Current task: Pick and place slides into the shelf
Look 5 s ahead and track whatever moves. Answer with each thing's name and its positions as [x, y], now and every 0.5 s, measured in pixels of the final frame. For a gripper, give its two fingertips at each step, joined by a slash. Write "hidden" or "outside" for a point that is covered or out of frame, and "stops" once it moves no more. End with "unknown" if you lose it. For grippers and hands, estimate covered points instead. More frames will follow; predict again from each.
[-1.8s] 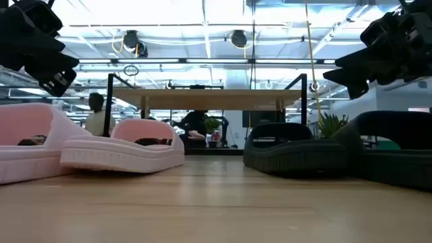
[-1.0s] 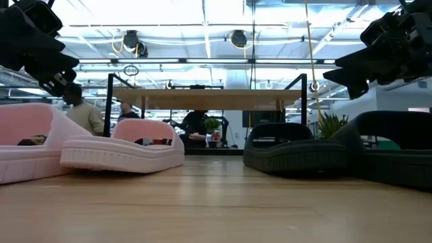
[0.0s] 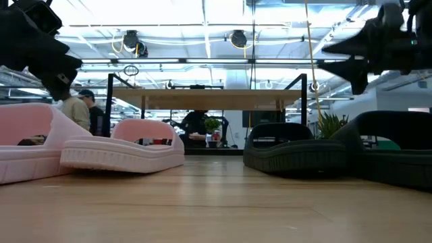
robot's left gripper: [83, 65]/[72, 52] [100, 17]/outside outside outside outside outside outside outside outside outside outside
robot's right gripper: [323, 52]/[320, 67] [327, 23]/[324, 41] outside outside outside outside outside outside outside outside outside

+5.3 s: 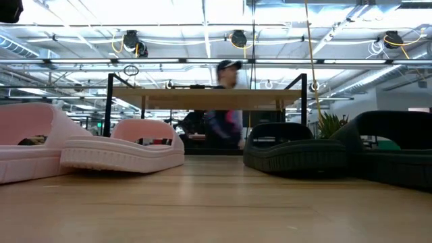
pink slide sandal: [35, 146] [35, 146] [36, 145] [36, 141] [34, 103] [85, 27] [149, 15] [160, 40] [152, 62] [149, 73] [145, 76]
robot's left gripper: outside [10, 115]/[15, 112] [40, 120]/[39, 124] [40, 140]/[40, 148] [31, 140]/[31, 140] outside [161, 31]/[161, 31] [169, 57]/[169, 57] [161, 80]/[161, 80] [162, 84]/[162, 84] [157, 90]/[157, 90]

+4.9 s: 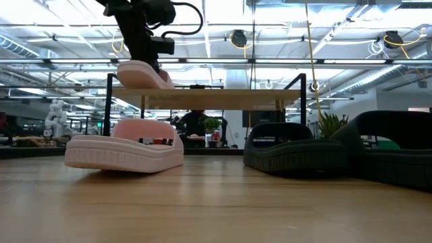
pink slide sandal: [126, 148] [126, 148] [126, 148] [126, 148] [126, 148] [126, 148] [126, 148] [126, 148] [126, 148] [130, 137] [151, 84]
robot's left gripper: [157, 90]/[157, 90] [158, 91]/[159, 92] [158, 92]/[159, 96] [156, 90]/[159, 95] [157, 88]/[160, 94] [159, 76]/[162, 82] [133, 47]/[130, 38] [142, 66]/[129, 63] [161, 108]/[158, 122] [151, 128]/[148, 145] [153, 143]/[152, 145]

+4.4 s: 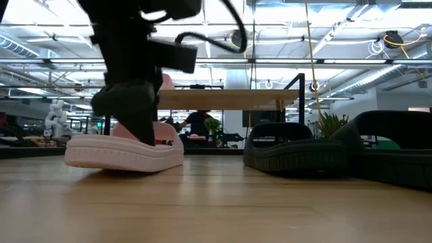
pink slide sandal: [126, 148] [147, 95] [167, 42] [186, 2] [195, 31] [193, 66] [188, 68] [187, 70] [185, 75] [183, 77] [180, 78]
robot's left gripper: [152, 129]/[148, 145] [152, 141]/[152, 148] [153, 90]/[153, 90] outside [206, 43]/[206, 43] [204, 68]/[204, 68] [197, 68]/[197, 68] [196, 73]/[196, 73] [194, 83]/[194, 83] [192, 84]/[192, 84] [190, 86]/[190, 87]

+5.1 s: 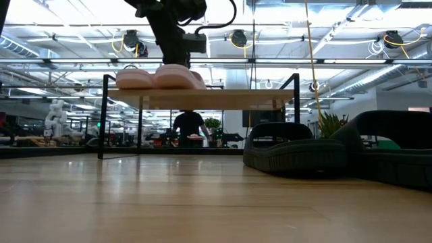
pink slide sandal: [180, 78] [180, 79] [181, 79] [182, 79] [194, 76] [186, 80] [186, 80] [186, 80] [187, 79] [190, 76] [185, 77]
robot's left gripper: [189, 86]/[189, 88] [189, 85]/[189, 89] [189, 82]/[189, 88] [190, 79]/[190, 85] [189, 74]/[189, 80] [189, 75]/[190, 80] [195, 74]/[195, 79] [202, 73]/[201, 78] [200, 79]/[199, 83] [195, 79]/[195, 80] [190, 80]/[190, 80]

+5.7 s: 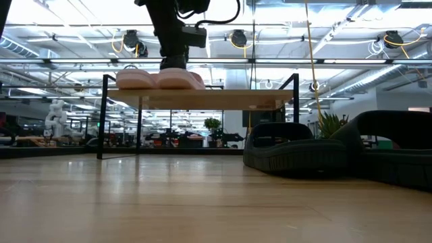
robot's left gripper: [186, 81]/[186, 81] [185, 81]/[185, 82] [184, 78]/[184, 83] [186, 66]/[186, 75] outside outside outside outside outside outside outside
robot's right gripper: outside outside outside outside outside outside/[308, 4] [327, 81]/[316, 88] [316, 124]/[310, 125] [306, 130]/[303, 129] [300, 127]/[298, 128] [296, 137]/[296, 137]

